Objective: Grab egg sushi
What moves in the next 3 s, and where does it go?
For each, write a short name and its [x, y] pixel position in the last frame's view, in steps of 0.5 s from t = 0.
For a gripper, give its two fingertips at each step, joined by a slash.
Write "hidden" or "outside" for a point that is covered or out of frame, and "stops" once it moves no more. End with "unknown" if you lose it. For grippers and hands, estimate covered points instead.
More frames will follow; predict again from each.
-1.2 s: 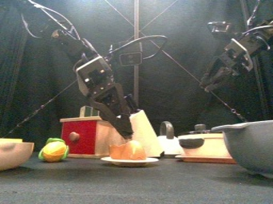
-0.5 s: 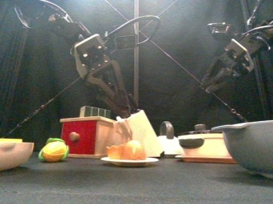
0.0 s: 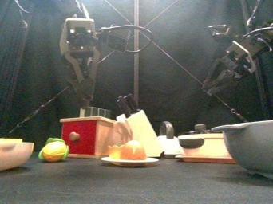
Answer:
yellow egg sushi: [10, 146] [10, 146] [10, 146] [10, 146] [10, 145] [9, 144] [10, 138]
left gripper: [83, 108]/[87, 106] [51, 109]/[60, 107] [13, 124]/[20, 123] [0, 135]/[2, 135] outside outside outside

